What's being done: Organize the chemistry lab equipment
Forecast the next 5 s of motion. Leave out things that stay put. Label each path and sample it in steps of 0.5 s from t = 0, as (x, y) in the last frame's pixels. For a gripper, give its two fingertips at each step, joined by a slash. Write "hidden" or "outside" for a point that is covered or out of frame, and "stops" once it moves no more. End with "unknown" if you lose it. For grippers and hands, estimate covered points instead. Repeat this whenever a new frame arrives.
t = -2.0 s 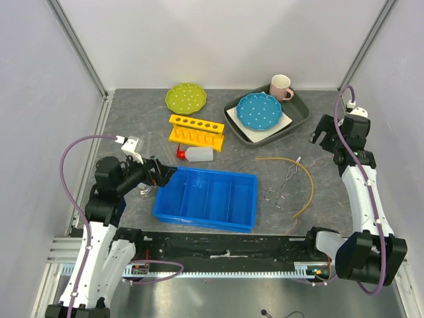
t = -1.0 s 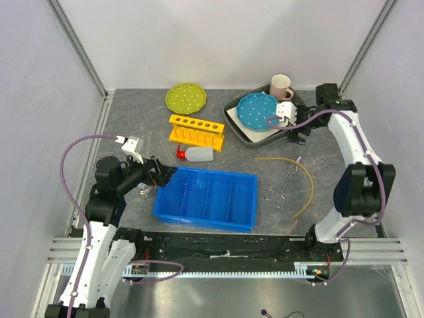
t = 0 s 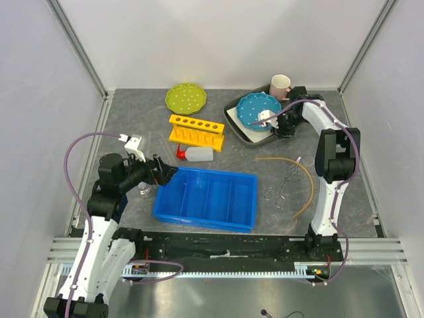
dark grey tray: (266, 115) (267, 114) (268, 113) (272, 109) stops
blue dotted plate: (259, 111) (259, 110) (260, 109) (264, 104) stops
pink mug: (281, 87) (282, 87) (283, 86) (291, 85) (296, 85) stops
white square plate: (259, 118) (259, 117) (260, 115) (265, 110) stops
robot's right gripper: (278, 139)/(277, 134) (277, 137)/(277, 133) (276, 135)/(277, 132) (277, 130)/(278, 127) (281, 129)/(287, 120) (279, 123)/(290, 116) (269, 139)/(283, 142) (268, 140)/(284, 146) (268, 142)/(284, 147) (274, 144)/(288, 148) (285, 146)/(294, 149)

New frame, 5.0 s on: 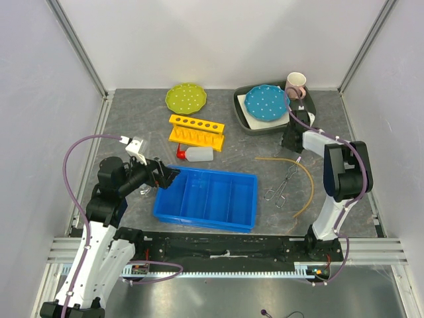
clear glass test tube: (284, 144) (290, 150) (291, 146) (291, 142) (288, 142) (284, 142) (281, 140) (281, 140) (271, 150) (256, 166) (242, 183)
robot's left gripper: (161, 163)/(179, 169) (162, 163)/(179, 170) (162, 163)/(180, 170) (167, 163)/(183, 168) (204, 165)/(216, 167) (255, 160)/(270, 159) (272, 159)/(282, 159) (276, 160)/(279, 159) (264, 164)/(267, 164) (232, 191)/(234, 192) (224, 202)/(226, 204)
robot's right gripper: (284, 145)/(294, 149) (292, 146)/(296, 148) (292, 145)/(294, 147) (291, 143)/(293, 145) (286, 141)/(288, 143) (283, 142)/(284, 144) (280, 141)/(281, 143) (279, 141)/(280, 143) (272, 140)/(281, 144) (258, 160)/(256, 139) (251, 188)/(240, 172)

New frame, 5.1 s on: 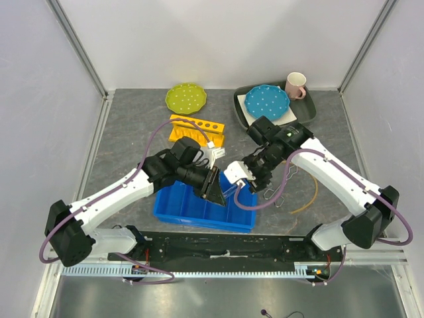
clear glass test tube: (237, 187) (235, 189) (233, 189) (233, 173) (236, 176) (235, 176) (224, 167) (199, 146) (183, 130) (173, 120) (173, 120)
robot's left gripper: (224, 203)/(226, 204) (223, 203)/(225, 204) (208, 186)/(218, 195) (204, 168)/(215, 174) (217, 159)/(224, 160) (219, 158)/(224, 158) (218, 157)/(221, 157) (181, 123)/(184, 123) (170, 105)/(174, 105) (166, 101)/(170, 102) (166, 102)/(170, 102)
robot's right gripper: (250, 192)/(240, 178) (245, 189)/(242, 186) (244, 192)/(242, 188) (237, 182)/(236, 179) (234, 184)/(233, 182) (233, 183)/(232, 181) (235, 182)/(232, 176) (255, 160)/(258, 147) (263, 175)/(267, 161) stops

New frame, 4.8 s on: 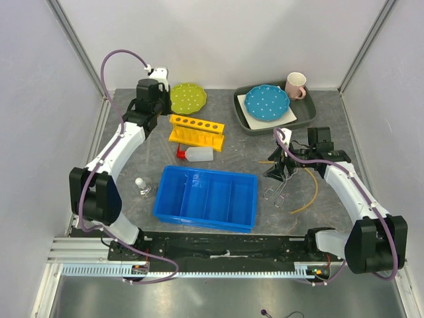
robot's left gripper: (166, 102)/(170, 102) (167, 102)/(171, 102) (167, 98)/(171, 99) (167, 100)/(171, 100) (170, 104)/(174, 104) (171, 111)/(175, 112) (156, 106)/(177, 108) (142, 132)/(165, 135) (147, 155)/(169, 159) (150, 160)/(171, 164) (150, 161)/(171, 164)
robot's right gripper: (263, 174)/(267, 159) (263, 174)/(267, 160) (263, 174)/(268, 160) (264, 175)/(268, 160) (264, 176)/(268, 162) (264, 176)/(268, 162) (265, 178)/(269, 164) (268, 163)/(272, 149) (264, 159)/(261, 145) (257, 163)/(254, 152) (254, 162)/(251, 154)

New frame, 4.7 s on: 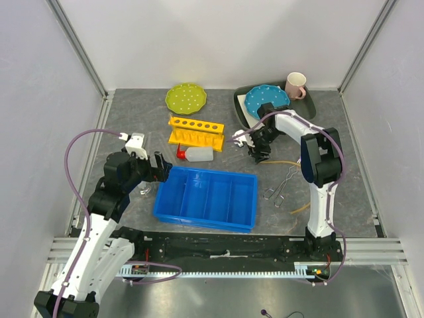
clear glass test tube: (237, 157) (237, 157) (237, 157) (237, 157) (237, 157) (237, 156) (237, 154) (237, 153) (237, 152) (235, 155) (230, 164)
robot's left gripper: (150, 161)/(171, 164) (150, 161)/(171, 164) (150, 161)/(171, 164) (150, 161)/(171, 164) (151, 161)/(172, 164) (151, 161)/(172, 164) (151, 161)/(172, 164) (152, 161)/(172, 164) (171, 160)/(186, 163) (199, 153)/(208, 149) (222, 164)/(229, 160)
robot's right gripper: (255, 163)/(251, 154) (254, 160)/(252, 155) (262, 157)/(261, 154) (280, 155)/(279, 151) (263, 161)/(260, 152) (252, 160)/(248, 150) (252, 161)/(251, 157) (254, 160)/(253, 158) (262, 149)/(261, 147) (255, 147)/(254, 145) (238, 163)/(237, 161)

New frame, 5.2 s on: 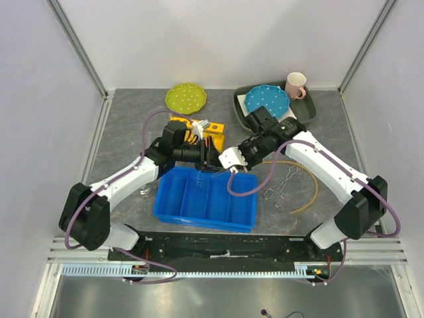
clear glass test tube: (227, 170) (222, 172) (215, 169) (206, 162) (205, 157) (201, 153) (199, 154) (199, 152) (202, 131) (196, 122) (186, 121)
robot's left gripper: (225, 170)/(230, 167) (230, 176)/(232, 175) (219, 175)/(221, 176) (204, 162)/(206, 163) (206, 158)/(207, 159) (201, 157)/(203, 157) (201, 156)/(202, 156) (201, 156)/(203, 156) (185, 156)/(201, 158) (149, 149)/(173, 153) (135, 160)/(159, 161)
robot's right gripper: (237, 166)/(235, 164) (237, 169)/(236, 167) (235, 166)/(232, 148) (219, 142)/(223, 139) (209, 143)/(210, 145) (207, 146)/(210, 147) (200, 149)/(203, 150) (197, 147)/(198, 147) (200, 128)/(201, 128) (194, 118)/(195, 116) (179, 119)/(180, 117)

